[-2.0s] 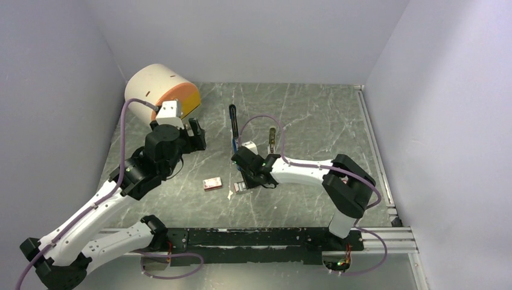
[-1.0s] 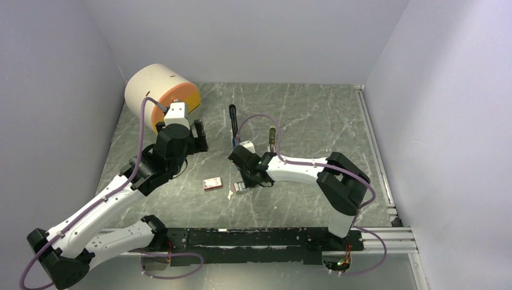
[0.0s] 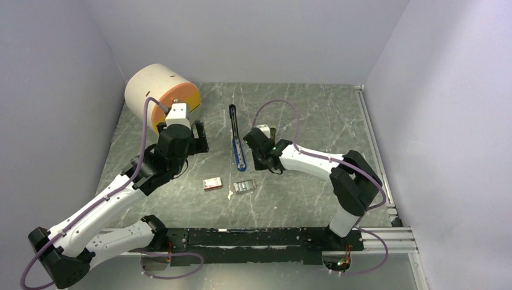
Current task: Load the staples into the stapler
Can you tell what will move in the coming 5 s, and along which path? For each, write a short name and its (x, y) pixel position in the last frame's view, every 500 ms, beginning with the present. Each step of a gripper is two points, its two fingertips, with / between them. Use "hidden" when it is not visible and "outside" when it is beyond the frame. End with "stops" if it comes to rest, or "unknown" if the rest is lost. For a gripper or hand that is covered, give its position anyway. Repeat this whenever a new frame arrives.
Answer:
robot's right gripper: (258, 166)/(260, 165) (259, 170)/(261, 169) (255, 168)/(262, 166) (258, 168)/(265, 167) (259, 169)/(263, 168) (259, 169)/(262, 169) (258, 168)/(260, 167) (246, 150)/(248, 149) (238, 148)/(240, 147) stops

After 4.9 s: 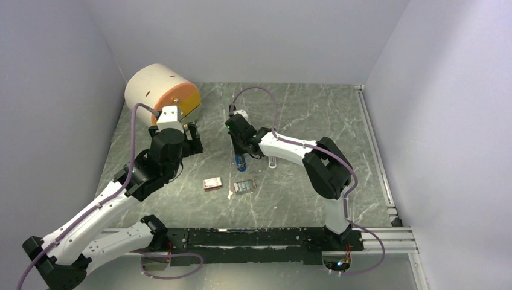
robot's right gripper: (237, 149)/(239, 148) (237, 148)/(239, 148) (237, 149)/(240, 148) (237, 149)/(240, 149) (237, 149)/(240, 148) (236, 150)/(242, 149) (236, 149)/(243, 147) (245, 182)/(252, 179) (242, 187)/(251, 183) (242, 186)/(247, 184) (241, 185)/(245, 183)

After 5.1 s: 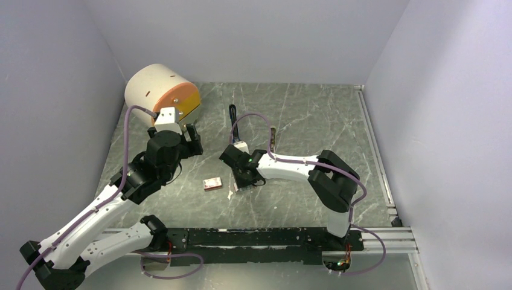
robot's right gripper: (241, 185)/(245, 183) (242, 184)/(245, 183) (250, 167)/(252, 167) (261, 169)/(264, 169) (258, 174)/(264, 172) (258, 173)/(263, 172) (260, 173)/(263, 172) (263, 158)/(266, 158) (275, 149)/(278, 149) (272, 151)/(275, 151) (271, 152)/(275, 153)

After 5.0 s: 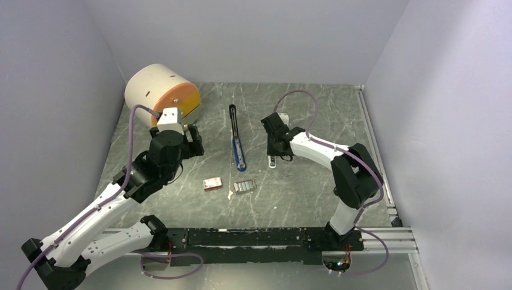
robot's right gripper: (271, 152)/(274, 152) (271, 151)/(274, 151) (271, 151)/(274, 151) (271, 152)/(274, 152) (271, 152)/(274, 152) (271, 152)/(274, 153) (271, 153)/(274, 153) (272, 153)/(275, 153) (271, 155)/(275, 155) (269, 147)/(277, 146) (264, 129)/(279, 128)

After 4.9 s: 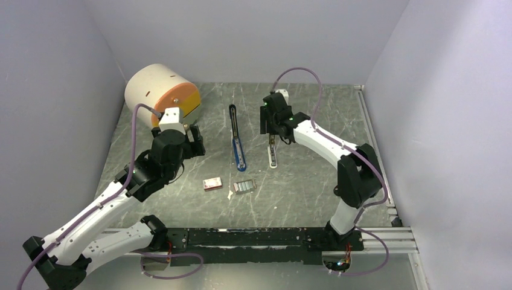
small beige stapler: (273, 148) (273, 148) (274, 150) (276, 151) (277, 151) (277, 153) stops
robot's left gripper: (178, 138)/(201, 136) (182, 139)/(205, 138) (207, 143)/(228, 144) (260, 154)/(267, 155) (268, 163)/(273, 163) (273, 167)/(275, 167) (273, 167)/(274, 167) (273, 167)/(274, 167) (267, 167)/(268, 167) (266, 161)/(268, 161) (249, 151)/(254, 151)
robot's right gripper: (265, 128)/(280, 128) (269, 129)/(276, 128) (271, 131)/(278, 131) (276, 132)/(282, 132) (277, 133)/(283, 133) (277, 134)/(283, 134) (276, 145)/(283, 146) (275, 159)/(281, 160) (273, 165)/(279, 165) (275, 157)/(283, 157) (266, 144)/(280, 143)

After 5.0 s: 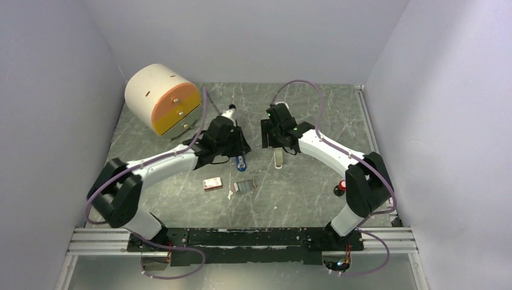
blue and black stapler: (237, 139) (237, 139) (237, 139) (237, 139) (238, 141) (238, 142) (240, 144) (243, 149) (245, 151) (246, 154) hidden
robot's left gripper: (245, 150)/(251, 149) (210, 154)/(223, 149) (210, 162)/(224, 155) (216, 164)/(228, 159) (227, 167)/(233, 164) (237, 162)/(239, 161) (239, 160)/(240, 159) (241, 157)/(242, 157) (241, 156)/(242, 155) (241, 155)/(242, 155) (235, 159)/(237, 158)
robot's right gripper: (264, 143)/(278, 142) (224, 114)/(243, 110) (219, 105)/(234, 102) (223, 109)/(236, 106) (228, 109)/(234, 108) (228, 111)/(233, 109) (233, 117)/(239, 115) (240, 129)/(246, 127) (242, 141)/(248, 140) (247, 157)/(252, 155) (245, 162)/(251, 161)

